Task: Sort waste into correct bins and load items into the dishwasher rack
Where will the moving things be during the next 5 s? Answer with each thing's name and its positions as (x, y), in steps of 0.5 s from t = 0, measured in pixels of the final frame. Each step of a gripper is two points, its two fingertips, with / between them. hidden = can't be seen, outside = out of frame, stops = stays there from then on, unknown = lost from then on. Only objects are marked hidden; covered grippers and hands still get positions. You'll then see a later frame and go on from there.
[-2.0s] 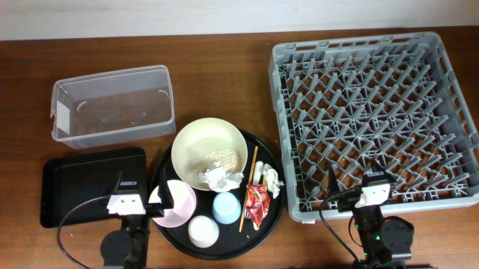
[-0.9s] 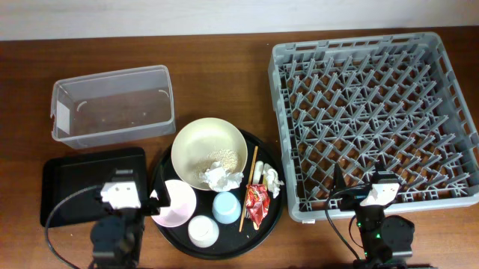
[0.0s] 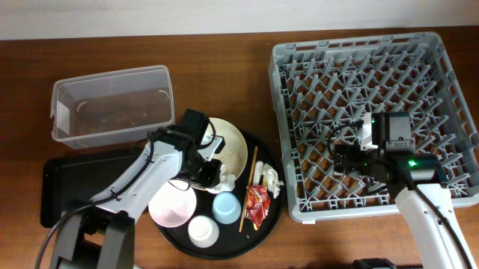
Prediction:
large crumpled white napkin: (221, 180) (126, 82) (130, 107) (131, 112) stops
red wrapper: (257, 204) (257, 204) (257, 204) (258, 206) (259, 210) (260, 213) (259, 203) (226, 148) (138, 96) (147, 98) hidden
small crumpled white napkin: (272, 180) (272, 180) (272, 180) (272, 180) (272, 180) (272, 180) (272, 180) (272, 180) (272, 180) (263, 173) (214, 141)
robot's left gripper: (210, 181)/(218, 183) (116, 87)/(116, 87) (201, 113)/(230, 119) (241, 190)/(265, 208) (257, 194)/(273, 199) (240, 205)/(266, 213) (250, 218)/(251, 219) (200, 130)/(200, 130) (109, 97)/(135, 87) (262, 160)/(290, 159) (270, 177)/(274, 177)
robot's right gripper: (337, 157)/(376, 159) (337, 157)/(376, 159) (338, 156)/(377, 158) (365, 163)/(402, 181) stops

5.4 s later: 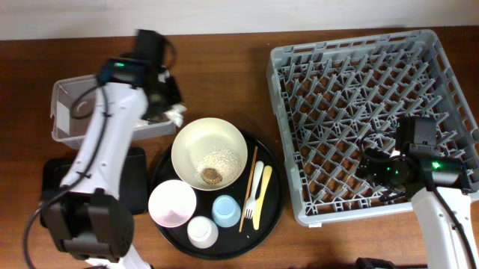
small crumpled white napkin: (174, 114) (144, 120) (146, 129) stops
light blue cup: (226, 211) (226, 211) (226, 211) (227, 212) (259, 203) (339, 179) (419, 156) (440, 154) (435, 158) stops
robot's left gripper: (170, 106)/(170, 106) (105, 107)/(127, 96) (92, 166)/(121, 151) (90, 185)/(118, 166) (90, 185)/(118, 165) stops
robot's right gripper: (364, 168)/(403, 184) (363, 168)/(402, 184) (254, 187)/(283, 163) (217, 214)/(245, 191) (216, 217)/(238, 200) (227, 206)/(245, 194) (456, 121)/(478, 135) (434, 146)/(452, 159) (343, 114)/(374, 114) (201, 240)/(213, 208) (195, 239)/(203, 219)

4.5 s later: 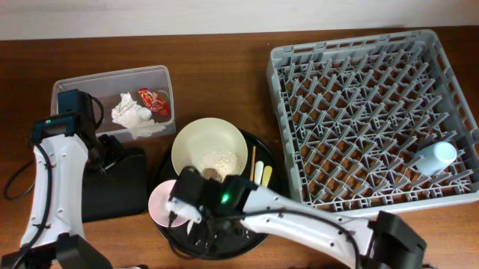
white cup: (203, 232) (203, 232) (342, 93) (400, 114) (423, 122) (423, 122) (423, 122) hidden hidden hidden (423, 122)
small pink bowl: (172, 203) (172, 203) (172, 203) (172, 203) (172, 203) (172, 203) (174, 205) (252, 153) (380, 63) (409, 56) (413, 71)
robot's right gripper: (201, 240)/(213, 208) (195, 239)/(203, 219) (341, 86)/(362, 85) (429, 106)/(446, 115) (346, 100)/(373, 106) (201, 206)/(225, 197) (189, 208)/(205, 202) (204, 209)/(205, 209) (384, 76)/(385, 76) (457, 63)/(457, 63) (390, 85)/(420, 82)

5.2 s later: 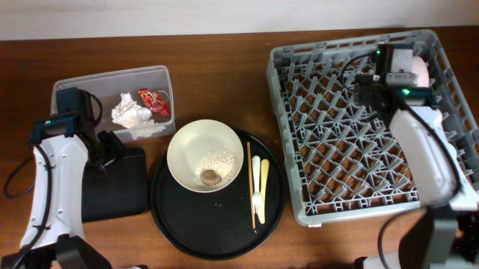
large crumpled white napkin: (131, 112) (131, 112) (130, 108) (131, 98) (132, 94) (133, 90) (133, 90) (133, 90) (133, 90) (133, 87) (134, 83)
red wrapper: (153, 101) (153, 101) (153, 99) (155, 91) (156, 88) (157, 86) (157, 86) (157, 86) (157, 86) hidden hidden
small crumpled white napkin: (146, 129) (146, 129) (145, 127) (147, 115) (147, 112) (147, 109) (147, 109) (147, 109) (147, 109) hidden hidden
large cream bowl: (205, 155) (205, 155) (205, 155) (205, 155) (205, 155) (205, 156) (203, 159) (201, 162) (197, 162) (166, 144) (141, 130)
white plastic fork: (257, 185) (257, 185) (257, 185) (257, 185) (257, 185) (256, 185) (255, 184) (253, 184) (250, 182) (248, 180) (251, 181)
yellow plastic knife: (263, 191) (263, 191) (263, 191) (263, 191) (263, 191) (263, 190) (261, 190) (259, 190) (255, 189) (253, 187) (257, 188)
brown food scrap: (210, 177) (210, 177) (210, 177) (210, 177) (210, 177) (210, 177) hidden hidden hidden (155, 151) (130, 153)
pile of rice: (216, 166) (216, 166) (216, 166) (216, 166) (216, 166) (216, 166) (213, 170) (210, 173) (204, 172) (169, 158) (144, 156)
clear plastic bin: (113, 106) (113, 106) (112, 102) (116, 91) (117, 86) (117, 83) (117, 83) (117, 83) (117, 83) (118, 81) (119, 77)
black rectangular tray: (94, 187) (94, 187) (94, 183) (97, 154) (97, 151) (98, 149) (98, 149) (98, 149) (97, 148) (94, 147) (100, 145)
round black tray: (217, 194) (217, 194) (217, 194) (217, 194) (217, 194) (217, 193) (216, 191) (214, 188) (212, 186) (209, 184) (213, 185)
robot's left gripper: (89, 177)/(118, 157) (112, 167)/(124, 161) (102, 170)/(102, 170) (114, 115)/(114, 115) (138, 138)/(150, 135) (231, 160)/(246, 171) (232, 171)/(232, 171) (227, 181)/(231, 184) (225, 187)/(225, 187) (193, 154)/(193, 154) (171, 132)/(171, 132)
robot's right gripper: (363, 88)/(398, 89) (335, 129)/(364, 130) (336, 130)/(364, 131) (336, 130)/(363, 131) (334, 131)/(366, 133) (333, 134)/(367, 136) stops

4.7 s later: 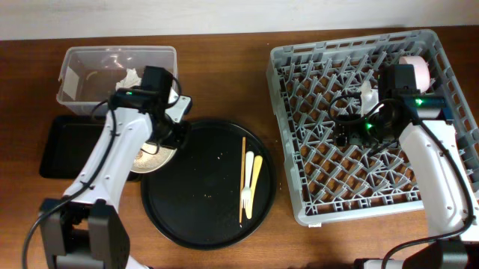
large cream bowl: (145, 137) (138, 123) (129, 111) (119, 106) (139, 115) (190, 140) (208, 152) (208, 157) (208, 157) (212, 120) (312, 88)
wooden chopstick: (242, 180) (250, 182) (254, 183) stops
white plastic fork: (248, 180) (255, 182) (259, 184) stops
yellow plastic knife: (253, 187) (260, 189) (264, 191) stops
brown food scrap: (135, 153) (126, 152) (121, 152) (121, 152) (121, 152) hidden (121, 152) stops
pile of rice: (148, 157) (140, 155) (133, 152) (126, 149) (122, 147) stops
black rectangular tray: (94, 147) (105, 143) (112, 141) stops
round black tray: (209, 184) (216, 185) (220, 186) stops
robot's left gripper: (180, 143)/(180, 143) (171, 121)/(171, 121) (127, 111)/(127, 111) (122, 105)/(122, 105) (131, 108)/(131, 108) (229, 163)/(229, 163) (222, 155)/(238, 163) (107, 142)/(130, 131) stops
robot's right gripper: (333, 137)/(367, 139) (333, 138)/(367, 140) (333, 139)/(367, 141) (334, 141)/(367, 143) (335, 142)/(368, 144) (334, 142)/(368, 144) (335, 135)/(371, 137) (234, 141)/(261, 122) (233, 147)/(244, 142) (246, 102)/(246, 101) (439, 29)/(440, 29)

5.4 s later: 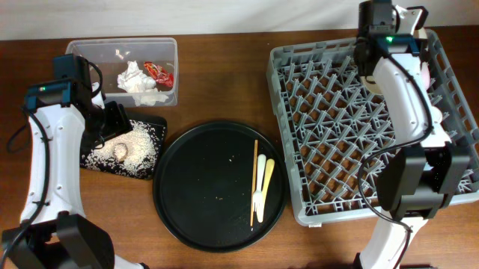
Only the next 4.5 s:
large cream bowl: (392, 63) (365, 46) hidden hidden (329, 82) stops
wooden chopstick: (254, 183) (254, 183) (254, 183) (254, 183) (235, 181) (227, 179) (229, 179) (235, 170) (259, 152) (311, 138)
robot's left gripper: (104, 141)/(129, 129) (104, 140)/(129, 129) (104, 139)/(129, 128) (103, 139)/(130, 126) (114, 137)/(142, 126) stops
robot's right gripper: (425, 57)/(425, 57) (379, 65)/(386, 64) (355, 78)/(395, 71) (270, 135)/(306, 128) (233, 178)/(259, 176) (223, 180)/(248, 178) (227, 178)/(238, 176) (231, 176)/(233, 176) (258, 133)/(259, 133) (302, 134)/(302, 134)

